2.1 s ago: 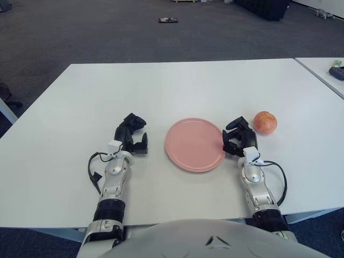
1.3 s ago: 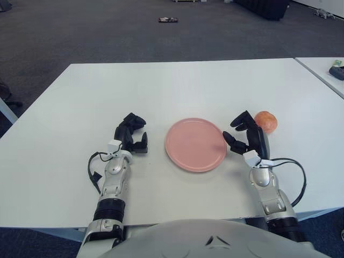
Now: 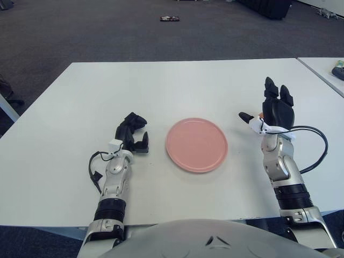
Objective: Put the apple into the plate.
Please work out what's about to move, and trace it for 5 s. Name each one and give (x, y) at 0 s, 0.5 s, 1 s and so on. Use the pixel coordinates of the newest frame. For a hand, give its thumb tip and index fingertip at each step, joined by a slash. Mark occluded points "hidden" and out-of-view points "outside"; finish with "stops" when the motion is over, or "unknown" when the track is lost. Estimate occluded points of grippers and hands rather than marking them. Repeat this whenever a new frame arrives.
red apple: (265, 123) (265, 123) (265, 123) (265, 122) (265, 119) (265, 116) (263, 115) (262, 114) (259, 113) (255, 110) (250, 106)
right robot hand: (240, 113)/(268, 77) (246, 118)/(275, 85) (249, 122)/(275, 91) (250, 126)/(273, 99) (250, 126)/(270, 102) (250, 124)/(269, 101) (249, 121)/(266, 100) (248, 120)/(263, 100) (247, 117)/(259, 100) (243, 113)/(255, 98) (240, 108)/(250, 96)

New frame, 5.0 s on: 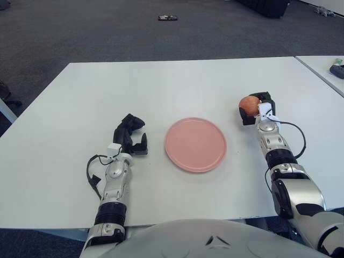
red apple: (250, 106) (233, 95) (218, 97) (211, 109) (209, 120) (208, 132) (205, 137) stops
right robot hand: (240, 108)/(250, 96) (226, 100)/(229, 82) (213, 107)/(210, 83) (209, 121)/(201, 96) (209, 134)/(198, 110) (209, 147)/(195, 124) (206, 151)/(189, 121) (203, 150)/(184, 111) (202, 147)/(188, 102) (212, 125)/(204, 92) (221, 103)/(220, 83)

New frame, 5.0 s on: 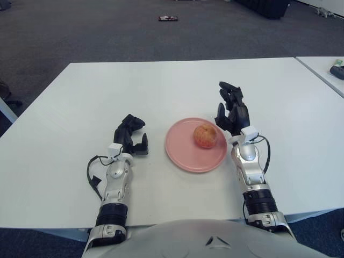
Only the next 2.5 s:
right robot hand: (221, 103)/(220, 83) (221, 109)/(221, 95) (222, 116)/(223, 108) (222, 122)/(224, 120) (223, 123)/(225, 121) (224, 125)/(226, 123)

